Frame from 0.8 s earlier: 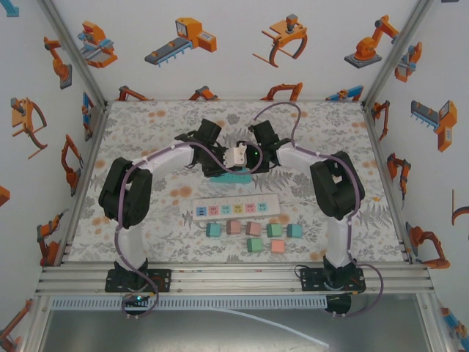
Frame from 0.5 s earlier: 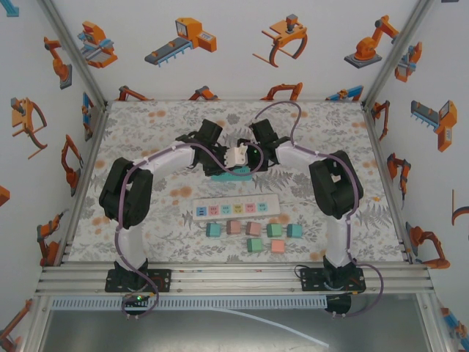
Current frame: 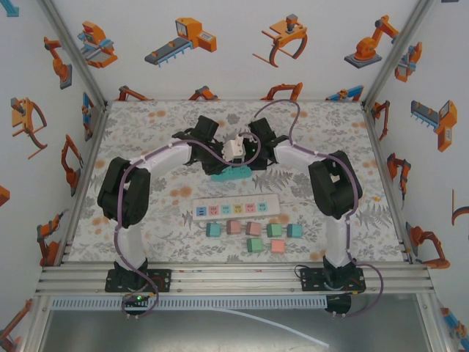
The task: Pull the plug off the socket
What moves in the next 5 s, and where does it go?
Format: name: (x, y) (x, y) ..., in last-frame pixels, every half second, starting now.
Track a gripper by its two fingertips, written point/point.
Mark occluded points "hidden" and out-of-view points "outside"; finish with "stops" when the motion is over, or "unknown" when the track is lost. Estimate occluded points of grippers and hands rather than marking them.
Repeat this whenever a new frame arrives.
robot's left gripper: (230, 164)/(231, 171) (230, 164)/(232, 171) (228, 162)/(230, 170) (224, 168)/(226, 175) (225, 167)/(227, 175) (224, 166)/(226, 173) (223, 164)/(226, 170) (221, 164)/(224, 169) (215, 147)/(220, 154) (204, 183)/(209, 186) (223, 232)/(228, 232)
robot's right gripper: (237, 155)/(251, 158) (238, 155)/(252, 157) (241, 150)/(255, 151) (229, 161)/(244, 162) (228, 162)/(244, 162) (229, 160)/(244, 160) (229, 158)/(245, 156) (228, 155)/(245, 153) (228, 154)/(245, 152) (258, 151)/(276, 152) (275, 159)/(295, 162)

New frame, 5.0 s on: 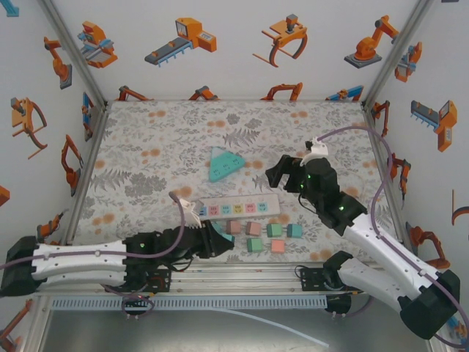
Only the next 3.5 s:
robot's left gripper: (222, 232)/(228, 231) (225, 235)/(232, 233) (226, 235)/(232, 233) (222, 235)/(235, 229) (199, 219)/(221, 212) (122, 179)/(149, 168) (125, 180)/(150, 174) (131, 168)/(155, 164)
robot's right gripper: (275, 159)/(295, 162) (278, 162)/(297, 165) (278, 163)/(297, 167) (278, 163)/(297, 167) (293, 158)/(317, 165) (331, 168)/(357, 178) (319, 162)/(344, 167) (319, 165)/(344, 169)

